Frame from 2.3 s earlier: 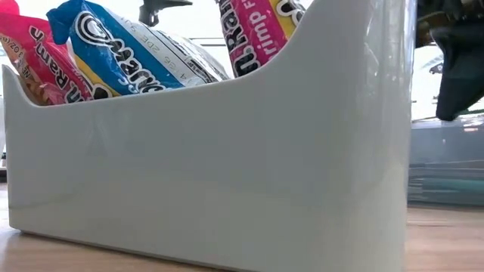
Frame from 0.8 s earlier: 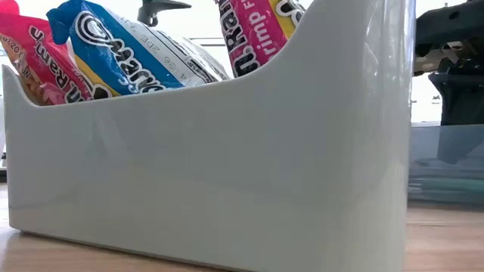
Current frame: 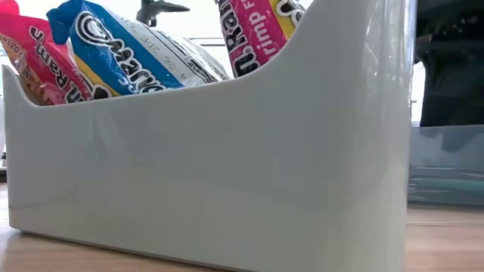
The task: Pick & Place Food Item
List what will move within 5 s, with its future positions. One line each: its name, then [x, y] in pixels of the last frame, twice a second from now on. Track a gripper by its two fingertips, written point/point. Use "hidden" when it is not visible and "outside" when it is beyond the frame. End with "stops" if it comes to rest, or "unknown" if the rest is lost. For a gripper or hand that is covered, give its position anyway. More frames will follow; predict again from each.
robot's left gripper: [189, 9]/outside [188, 23]/outside [203, 56]/[206, 39] [189, 116]/[186, 116] [185, 135]/[177, 140] [183, 157]/[172, 162] [181, 168]/[168, 172] [171, 159]/[157, 160] [153, 163]/[140, 163] [148, 167]/[134, 168] [157, 168]/[147, 171]
robot's right gripper: [426, 139]/[447, 152] [419, 65]/[421, 91] [375, 5]/[379, 29] [373, 15]/[378, 35] [375, 15]/[378, 36] [376, 16]/[378, 36] [376, 15]/[377, 35] [376, 15]/[377, 35] [376, 14]/[378, 35] [377, 13]/[378, 34] outside/[374, 24]

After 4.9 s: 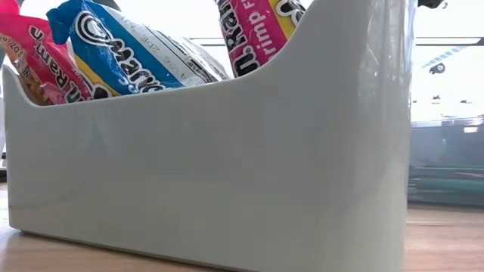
pink snack packet: hidden hidden [214, 45] [218, 28] [219, 15] [215, 7] [213, 7] [207, 2] hidden hidden hidden
robot's left gripper: [157, 168]/[147, 171] [151, 169]/[144, 168] [178, 103]/[192, 77] [223, 35]/outside [227, 26]/outside [223, 12]/outside [224, 19]/outside [211, 10]/outside outside outside outside
robot's right gripper: [374, 3]/[375, 27] outside/[373, 23] outside outside outside outside outside outside outside outside outside

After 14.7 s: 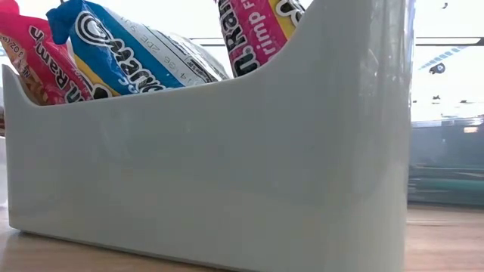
white scoop-sided bin: [219, 150] [219, 150] [219, 150] [230, 150] [232, 150] [249, 150] [257, 151] stops
white plastic bin: [2, 168] [2, 168] [2, 168] [5, 144] [5, 142] [10, 137] [14, 140] stops
pink snack packet: [2, 121] [2, 119] [2, 87] [2, 59] [3, 54] [7, 42] hidden hidden hidden hidden hidden

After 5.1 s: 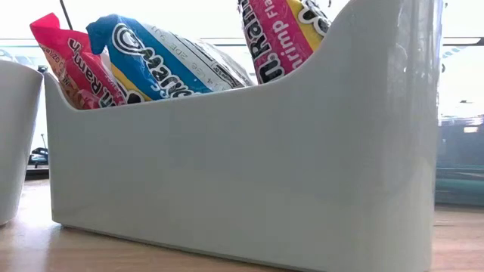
robot's left gripper: outside outside outside outside outside outside [156, 36]/[156, 35] [142, 54]/[142, 53] [133, 82]/[133, 81] [130, 102]/[130, 102] [127, 108]/[127, 108]
robot's right gripper: outside outside outside outside outside outside outside outside [409, 17]/[408, 18] [421, 13]/[420, 15] [421, 38]/[420, 39]

